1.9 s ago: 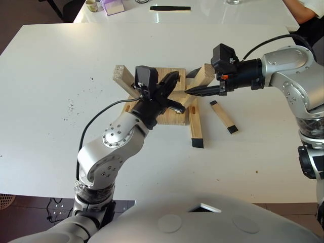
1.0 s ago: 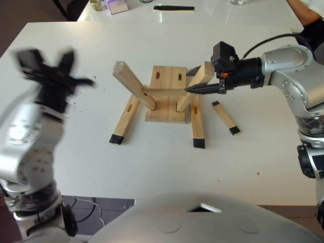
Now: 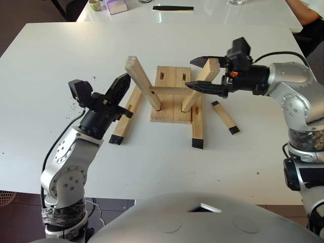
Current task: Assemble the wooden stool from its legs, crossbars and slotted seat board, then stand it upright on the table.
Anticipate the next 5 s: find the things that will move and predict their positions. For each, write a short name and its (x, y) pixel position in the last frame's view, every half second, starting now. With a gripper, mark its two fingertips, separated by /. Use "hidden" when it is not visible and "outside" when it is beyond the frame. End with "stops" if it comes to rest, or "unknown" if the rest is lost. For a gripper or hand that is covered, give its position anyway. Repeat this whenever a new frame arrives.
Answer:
slotted wooden seat board: (172, 94) (173, 95) (171, 96) (172, 94) (169, 93) (170, 91) (166, 92) (165, 92) (165, 92) (164, 91) (162, 97)
wooden leg: (145, 85) (143, 85) (139, 84) (145, 85) (143, 84) (144, 83) (139, 84) (138, 84) (138, 84) (137, 83) (130, 82)
wooden leg: (200, 86) (198, 89) (194, 91) (200, 84) (197, 81) (198, 78) (193, 80) (193, 80) (193, 80) (192, 79) (177, 91)
short wooden crossbar: (172, 91) (170, 92) (166, 92) (172, 90) (169, 88) (170, 85) (165, 87) (165, 87) (165, 88) (164, 86) (153, 90)
left gripper: (127, 74)/(130, 74) (89, 70)/(91, 70) (123, 67)/(126, 67) (124, 71)/(126, 71) (83, 76)/(85, 75) (122, 69)/(124, 69) (115, 34)/(118, 34) (133, 3)/(137, 3) (140, 12)/(143, 11) (120, 47)/(122, 47) (115, 85)/(117, 85)
right gripper: (190, 62)/(185, 84) (247, 29)/(234, 48) (210, 69)/(204, 78) (216, 72)/(213, 75) (247, 67)/(244, 68) (222, 56)/(219, 58) (214, 31)/(212, 32) (189, 5)/(187, 6) (175, 18)/(173, 20) (196, 31)/(194, 33) (193, 64)/(191, 66)

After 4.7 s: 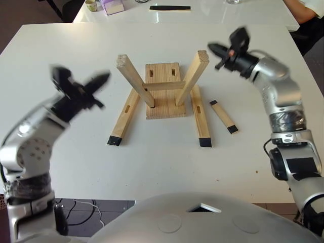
slotted wooden seat board: (164, 91) (160, 101) (157, 110) (157, 110) (158, 109) (160, 108) (162, 108) (163, 108) (164, 109) (167, 112) (169, 113)
wooden leg: (137, 83) (125, 82) (112, 81) (112, 78) (116, 74) (135, 66) (153, 57) (164, 52) (168, 53) (187, 60) (197, 64)
wooden leg: (192, 79) (167, 98) (142, 117) (136, 115) (131, 110) (128, 95) (124, 80) (122, 70) (124, 69) (140, 63) (149, 61)
short wooden crossbar: (164, 86) (146, 92) (127, 99) (125, 95) (124, 91) (132, 82) (140, 73) (144, 67) (147, 67) (163, 68) (173, 68)
black-tipped wooden leg: (127, 113) (124, 110) (120, 107) (119, 105) (118, 102) (118, 98) (117, 95) stops
black-tipped wooden leg: (201, 116) (200, 116) (199, 116) (199, 116) (200, 116) (202, 117) (205, 118) stops
left gripper: (107, 73)/(110, 73) (119, 92)/(121, 93) (132, 111)/(133, 113) (137, 130)/(139, 131) (142, 142)/(144, 143) (141, 129)/(143, 130) (141, 116)/(142, 118) (140, 113)/(142, 115) (142, 119)/(144, 120) (146, 114)/(148, 115) (142, 112)/(144, 113)
right gripper: (210, 44)/(208, 46) (181, 78)/(180, 80) (153, 112)/(153, 114) (165, 95)/(164, 97) (174, 84)/(174, 86) (175, 98)/(175, 100) (177, 112)/(176, 114) (181, 112)/(180, 113) (187, 105)/(187, 107) (189, 120)/(189, 122) (199, 112)/(198, 115)

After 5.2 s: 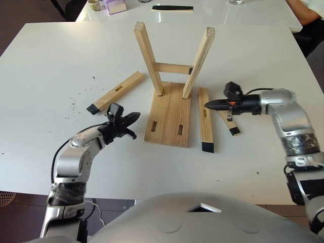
black-ended wooden crossbar: (225, 117) (225, 117) (225, 117) (227, 116) hidden hidden hidden (170, 28) (170, 33) (171, 35) (159, 39)
left gripper: (139, 112)/(140, 113) (114, 103)/(117, 102) (90, 93)/(94, 91) (81, 85)/(85, 83) (95, 45)/(100, 41) (124, 20)/(130, 19) (154, 21)/(159, 24) (177, 22)/(182, 29) (172, 20)/(177, 26) (166, 12)/(171, 17) (152, 15)/(157, 19)
right gripper: (205, 104)/(205, 106) (219, 112)/(212, 115) (233, 119)/(220, 125) (236, 122)/(225, 126) (252, 49)/(244, 50) (246, 12)/(240, 14) (217, 31)/(214, 38) (194, 47)/(193, 59) (195, 52)/(194, 63) (197, 54)/(196, 65) (199, 55)/(197, 67)

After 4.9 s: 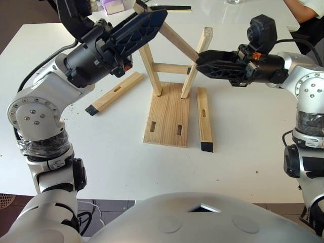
black-tipped wooden leg: (116, 93) (116, 93) (117, 94) (118, 96) (119, 98) (124, 101) (132, 105) stops
black-ended wooden crossbar: (170, 33) (118, 60) (92, 79) (104, 84) (103, 88) (101, 96) (112, 102) (120, 93) (125, 87) (126, 89) (128, 90)
left gripper: (163, 8)/(167, 11) (112, 44)/(118, 48) (86, 68)/(94, 73) (98, 74)/(105, 80) (98, 79)/(105, 85) (98, 88)/(104, 94) (110, 93)/(114, 100) (119, 83)/(123, 91) (126, 78)/(128, 86) (128, 80)/(130, 88) (131, 82)/(132, 90)
right gripper: (197, 55)/(196, 67) (207, 58)/(202, 68) (213, 61)/(206, 69) (213, 65)/(206, 73) (211, 67)/(204, 74) (209, 68)/(203, 75) (209, 69)/(203, 75) (208, 67)/(201, 73) (206, 67)/(200, 73) (204, 70)/(197, 75) (202, 72)/(195, 78)

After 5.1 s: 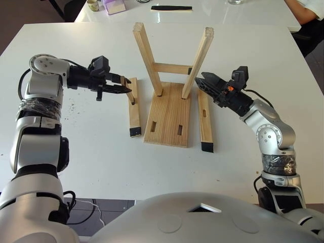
black-tipped wooden leg: (134, 107) (136, 102) (136, 102) (136, 102) (136, 102) (136, 102) (136, 102) (136, 102) (136, 102) (132, 98) (138, 83)
black-ended wooden crossbar: (128, 91) (129, 85) (129, 85) (128, 85) (126, 86) (126, 86) (126, 86) (126, 86) (126, 86) (119, 83) (115, 66)
left gripper: (131, 83)/(132, 91) (132, 77)/(135, 87) (89, 83)/(99, 90) (87, 24)/(99, 27) (95, 26)/(108, 25) (101, 42)/(115, 37) (63, 73)/(77, 69) (126, 105)/(139, 103) (132, 108)/(144, 106) (128, 110)/(138, 108) (129, 101)/(140, 103)
right gripper: (201, 73)/(195, 78) (204, 71)/(196, 76) (210, 78)/(202, 82) (203, 72)/(195, 76) (200, 72)/(192, 76) (200, 73)/(192, 77) (202, 77)/(195, 80) (204, 82)/(195, 85) (200, 81)/(192, 85) (212, 67)/(203, 69) (220, 46)/(211, 47)

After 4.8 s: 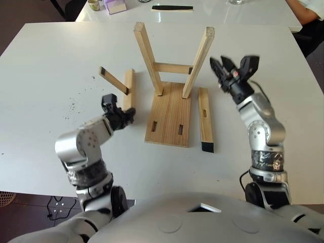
slotted wooden seat board: (168, 113) (168, 113) (168, 113) (168, 113) (168, 113) (168, 113) (168, 113) (168, 113) (167, 112) (162, 109) (162, 104)
wooden leg: (197, 64) (197, 64) (197, 64) (197, 64) (197, 64) (197, 64) (197, 64) (197, 64) (194, 63) (184, 59) (184, 54)
wooden leg: (149, 61) (149, 61) (149, 61) (149, 61) (149, 61) (149, 61) (149, 61) (149, 61) (146, 60) (137, 58) (138, 53)
short wooden crossbar: (173, 68) (173, 68) (173, 68) (173, 68) (173, 68) (173, 68) (173, 68) (173, 68) (170, 67) (161, 64) (161, 59)
black-tipped wooden leg: (129, 95) (151, 65) (174, 35) (185, 37) (193, 47) (194, 47) (201, 82) (206, 104) (203, 107) (191, 107) (187, 100)
black-ended wooden crossbar: (114, 80) (116, 45) (119, 9) (124, 17) (131, 36) (132, 37) (155, 77) (171, 102) (170, 106) (158, 109) (156, 102)
left gripper: (123, 110)/(133, 109) (139, 86)/(151, 94) (155, 61)/(169, 80) (159, 65)/(171, 86) (160, 77)/(170, 96) (159, 76)/(170, 95) (110, 76)/(116, 80) (81, 77)/(86, 71) (90, 82)/(96, 75) (105, 88)/(114, 82) (100, 91)/(108, 84)
right gripper: (221, 56)/(211, 58) (218, 31)/(210, 31) (216, 5)/(210, 5) (215, 2)/(208, 7) (215, 5)/(206, 17) (208, 9)/(200, 19) (203, 56)/(200, 70) (202, 85)/(201, 101) (198, 90)/(198, 106) (183, 93)/(183, 110) (193, 89)/(189, 106)

